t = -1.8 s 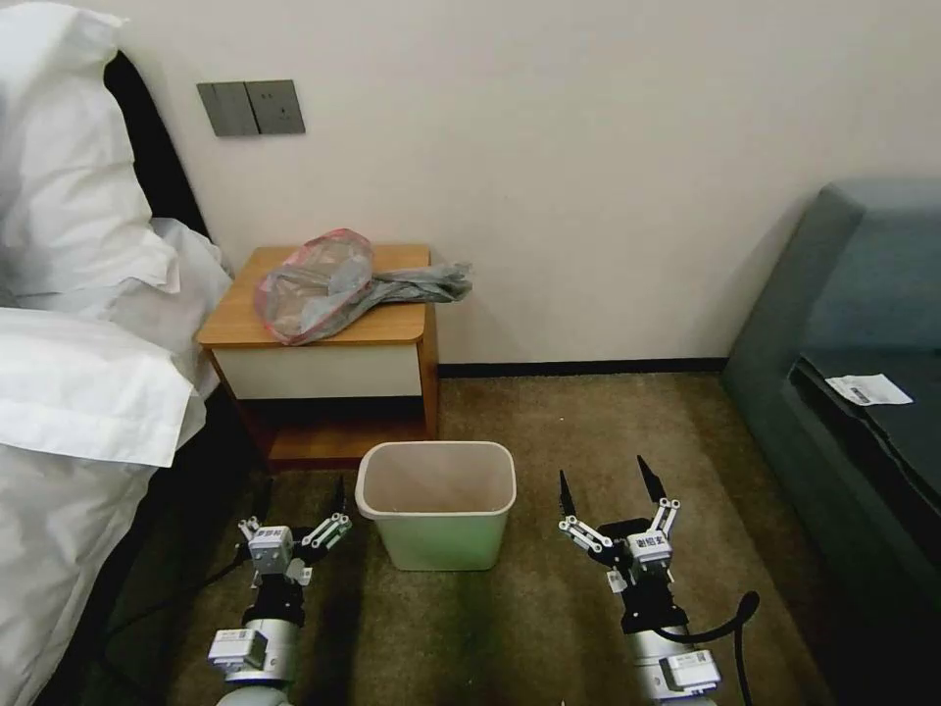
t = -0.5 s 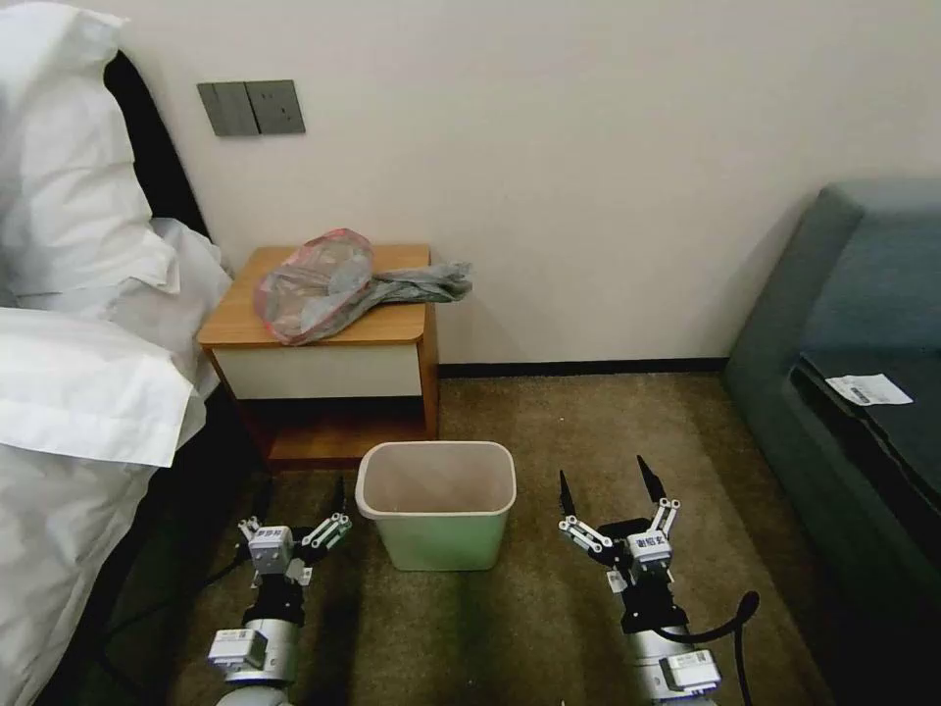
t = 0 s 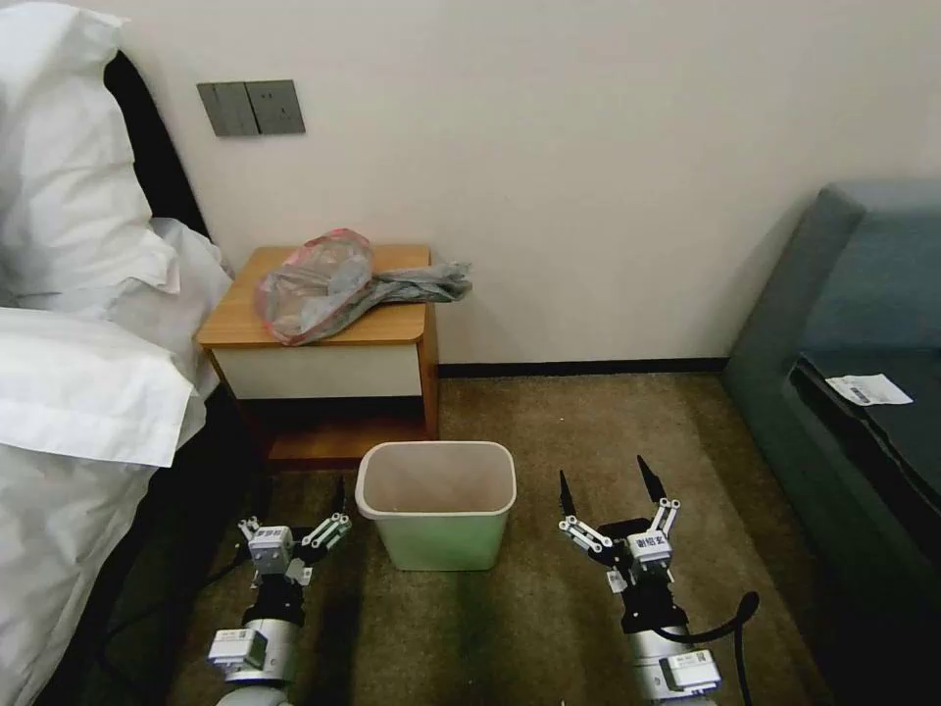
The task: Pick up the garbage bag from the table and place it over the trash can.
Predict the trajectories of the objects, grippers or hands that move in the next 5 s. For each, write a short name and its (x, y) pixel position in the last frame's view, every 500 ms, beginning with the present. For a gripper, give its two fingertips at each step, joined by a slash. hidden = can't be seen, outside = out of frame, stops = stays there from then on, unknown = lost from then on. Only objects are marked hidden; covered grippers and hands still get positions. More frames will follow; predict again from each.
robot's left gripper: (272, 481)/(341, 478) (259, 467)/(329, 464) (207, 403)/(283, 400) (224, 425)/(296, 421) (236, 448)/(298, 443) (244, 450)/(296, 444) (247, 454)/(299, 449) (250, 458)/(301, 454) stops
robot's right gripper: (639, 461)/(563, 475) (653, 462)/(577, 475) (699, 454)/(619, 460) (648, 351)/(575, 381) (552, 289)/(517, 340) (482, 256)/(470, 309) (457, 248)/(450, 300) (441, 263)/(437, 316) (442, 265)/(438, 317) (443, 266)/(440, 303) (437, 281)/(436, 287)

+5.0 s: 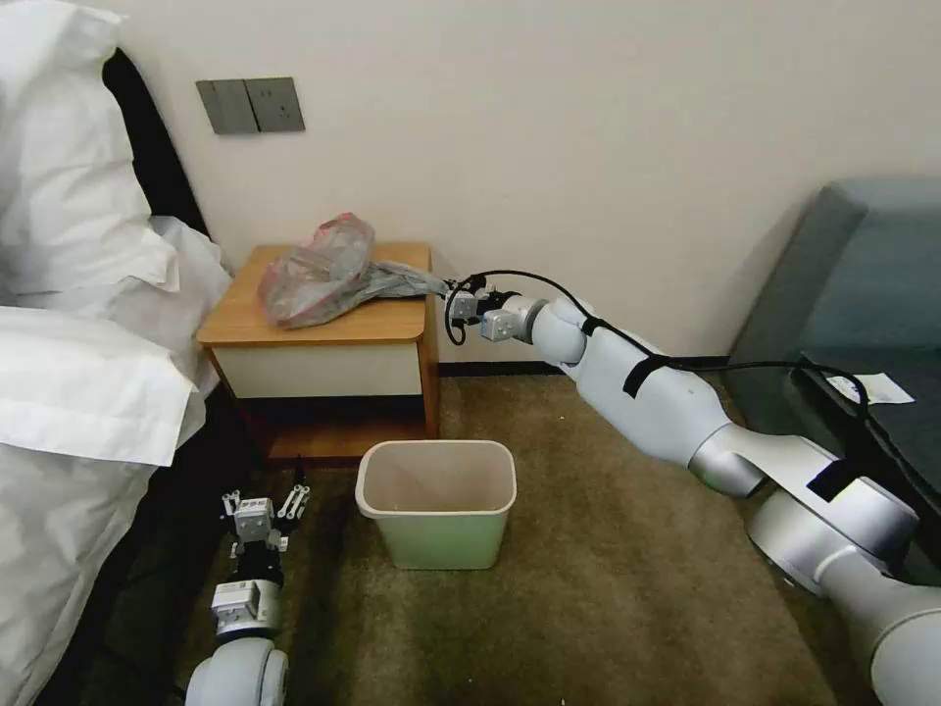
gray garbage bag with pink rim: (341, 275) (346, 279) (328, 340) (340, 393) (352, 447) (354, 459) (363, 457) (363, 446) (385, 444) stops
robot's left gripper: (248, 462)/(299, 457) (224, 465)/(276, 458) (204, 478)/(256, 467) (209, 478)/(260, 468) (204, 474)/(256, 463) (210, 467)/(262, 457) (221, 455)/(272, 447) (220, 434)/(275, 427) (309, 449)/(356, 448) (260, 422)/(313, 418) (345, 407)/(381, 403)
robot's right gripper: (437, 281)/(436, 287) (445, 280)/(445, 281) (450, 332)/(450, 332) (461, 412)/(461, 412) (465, 444)/(465, 444) (468, 446)/(464, 457) (490, 437)/(474, 480) (512, 413)/(487, 473) (542, 405)/(500, 457) (546, 412)/(504, 463) (551, 423)/(506, 473)

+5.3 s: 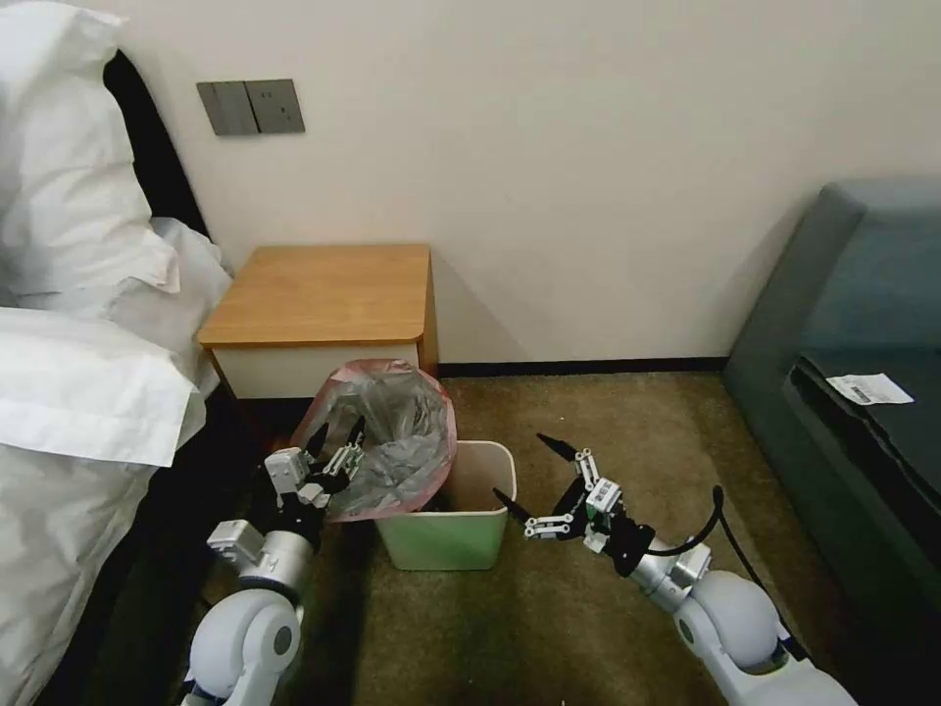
gray garbage bag with pink rim: (381, 444) (378, 452) (382, 450) (381, 454) (379, 461) (379, 462) (381, 462) (374, 459) (367, 455) stops
light green trash can: (437, 503) (437, 503) (437, 503) (437, 503) (437, 503) (437, 503) (435, 500) (426, 488) (416, 475) (410, 466) (415, 473)
robot's left gripper: (327, 426)/(363, 419) (351, 466)/(382, 456) (333, 450)/(367, 440) (330, 456)/(364, 448) (338, 470)/(372, 463) (339, 472)/(374, 465) (342, 473)/(376, 466) (354, 482)/(377, 477) (355, 478)/(360, 477) (324, 451)/(330, 449) (335, 453)/(341, 453)
robot's right gripper: (542, 438)/(499, 491) (535, 452)/(494, 509) (537, 455)/(496, 513) (535, 462)/(494, 521) (535, 468)/(494, 527) (532, 475)/(492, 536) (534, 478)/(495, 540) (532, 484)/(492, 547) (528, 488)/(487, 553) (501, 441)/(440, 495) (464, 406)/(408, 451)

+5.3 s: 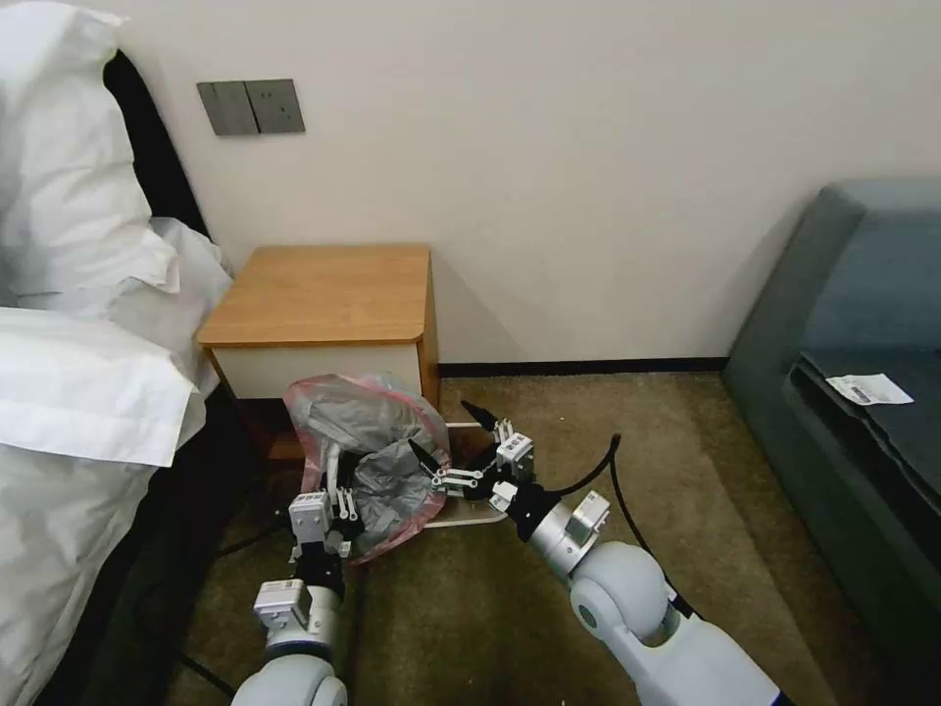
gray garbage bag with pink rim: (368, 460) (368, 460) (369, 459) (372, 461) (385, 453) (396, 445) (402, 446) (406, 451) (410, 456) stops
light green trash can: (418, 477) (419, 475) (420, 475) (415, 485) (405, 467) (397, 447) (396, 442) (401, 449) (407, 455) (410, 459) (412, 462)
robot's left gripper: (339, 458)/(344, 457) (336, 454)/(342, 453) (335, 453)/(341, 453) (329, 462)/(335, 462) (314, 455)/(320, 454) (303, 434)/(310, 433) (305, 428)/(311, 427) (312, 435)/(318, 434) (317, 442)/(323, 441) (319, 450)/(326, 448) (323, 455)/(329, 454)
robot's right gripper: (463, 407)/(413, 444) (451, 420)/(427, 437) (438, 428)/(438, 428) (458, 416)/(458, 416) (495, 414)/(494, 414) (512, 422)/(512, 422) (523, 432)/(509, 445) (536, 403)/(490, 452) (529, 407)/(483, 456) (513, 419)/(496, 436) (508, 416)/(497, 427)

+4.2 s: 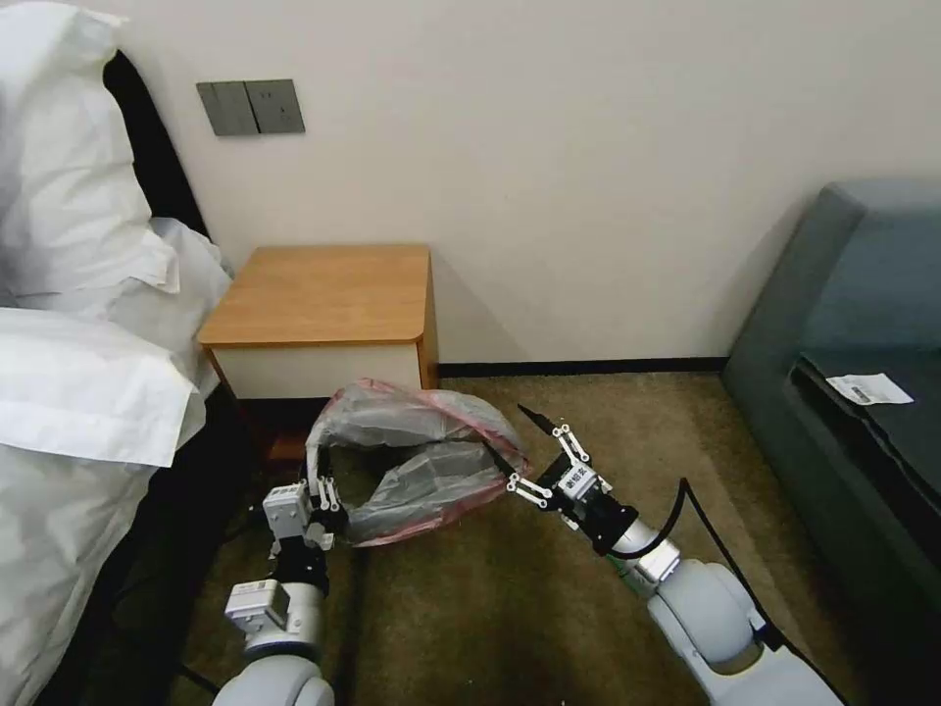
gray garbage bag with pink rim: (412, 457) (414, 458) (416, 459) (418, 460) (411, 449) (405, 437) (400, 429) stops
light green trash can: (409, 457) (411, 460) (413, 463) (415, 466) (408, 452) (402, 437) (397, 426) stops
robot's left gripper: (319, 446)/(325, 445) (320, 451)/(326, 450) (323, 453)/(329, 452) (323, 447)/(329, 447) (318, 432)/(324, 431) (309, 423)/(315, 420) (303, 429)/(308, 426) stops
robot's right gripper: (523, 410)/(489, 445) (508, 417)/(492, 433) (506, 422)/(505, 424) (516, 411)/(516, 411) (534, 407)/(534, 407) (516, 418)/(516, 418) (530, 411)/(502, 436) (546, 446)/(491, 475) (505, 450)/(474, 446) (494, 455)/(468, 452) (474, 456)/(467, 456)

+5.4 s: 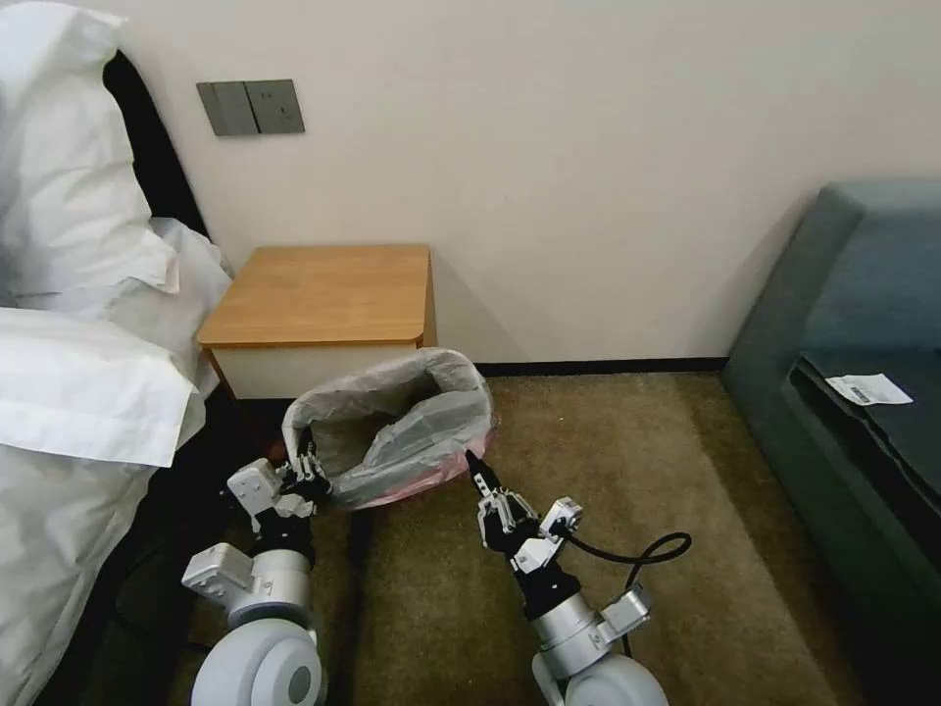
robot's right gripper: (471, 456)/(471, 456) (476, 457)/(476, 457) (486, 471)/(484, 472) (482, 463)/(455, 469) (490, 470)/(451, 479) (491, 451)/(465, 450) (482, 450)/(471, 450) (475, 448)/(474, 448) (479, 448)/(479, 447) stops

